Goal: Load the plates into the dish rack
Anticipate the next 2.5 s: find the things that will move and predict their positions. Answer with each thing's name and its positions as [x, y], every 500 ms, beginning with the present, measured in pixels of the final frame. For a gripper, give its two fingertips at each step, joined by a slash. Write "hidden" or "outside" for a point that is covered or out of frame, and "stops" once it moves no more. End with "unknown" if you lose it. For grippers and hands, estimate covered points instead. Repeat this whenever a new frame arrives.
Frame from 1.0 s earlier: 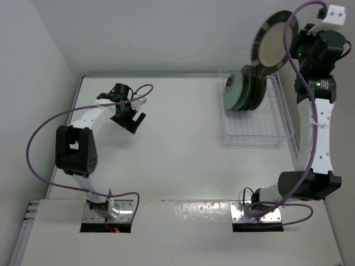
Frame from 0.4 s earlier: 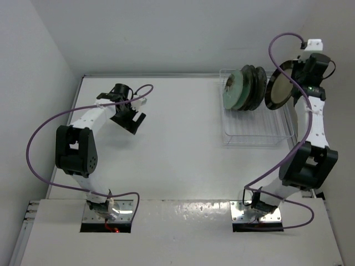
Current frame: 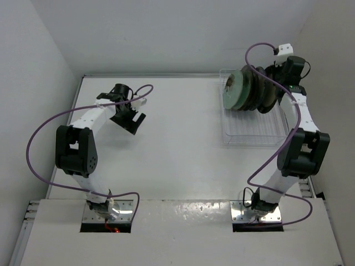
dark-rimmed cream plate: [269, 89] [263, 89] stops
robot's left gripper: [120, 124]/[134, 133] [120, 124]/[134, 134] [120, 124]/[134, 134] [123, 117]/[137, 127] [136, 115]/[149, 124] [148, 120]/[160, 130]
robot's right gripper: [281, 74]/[281, 74] [268, 73]/[268, 73] [273, 70]/[277, 69] [280, 61]/[304, 63] [246, 127]/[263, 135] [246, 154]/[262, 166]

